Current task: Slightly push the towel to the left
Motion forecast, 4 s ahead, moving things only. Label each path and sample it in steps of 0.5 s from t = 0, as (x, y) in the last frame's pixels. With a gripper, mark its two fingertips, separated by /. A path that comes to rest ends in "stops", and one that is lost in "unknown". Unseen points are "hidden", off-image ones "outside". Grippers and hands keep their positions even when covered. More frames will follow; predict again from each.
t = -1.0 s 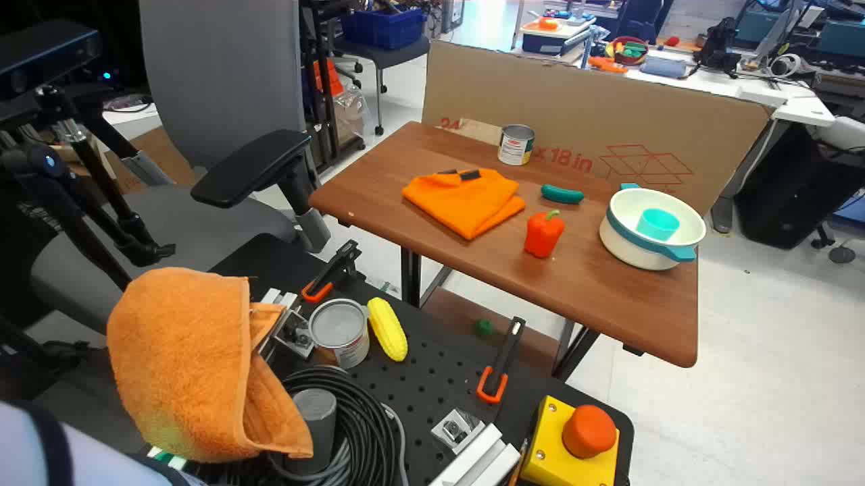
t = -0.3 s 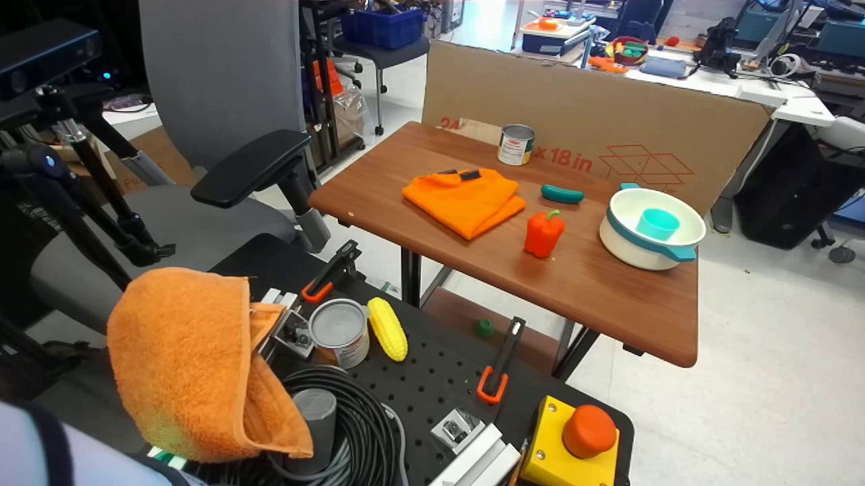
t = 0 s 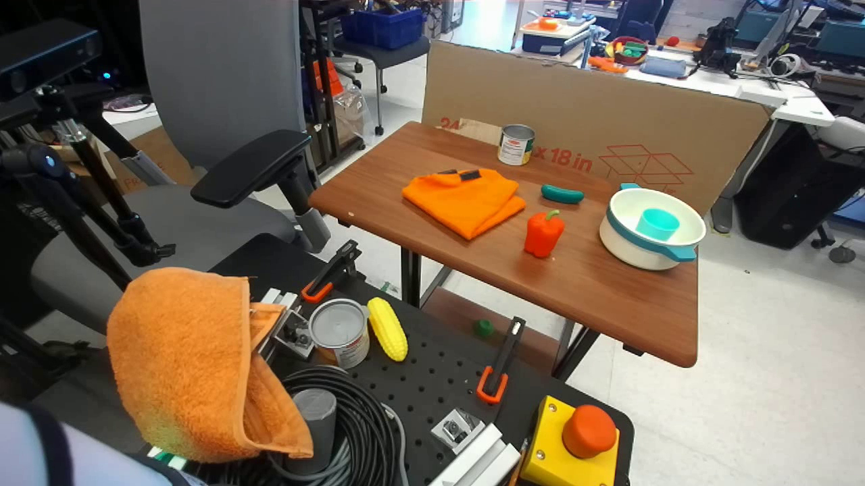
folded orange towel: (464, 201) (464, 201) (464, 201) (464, 201) (464, 201) (453, 191) (430, 169) (420, 161) (420, 161)
robot gripper: outside outside (408, 66)/(476, 72) (434, 129)/(493, 141) (451, 181)/(502, 196) (438, 187)/(485, 203) (410, 158)/(451, 176) (401, 141)/(440, 161) (397, 133)/(439, 152)

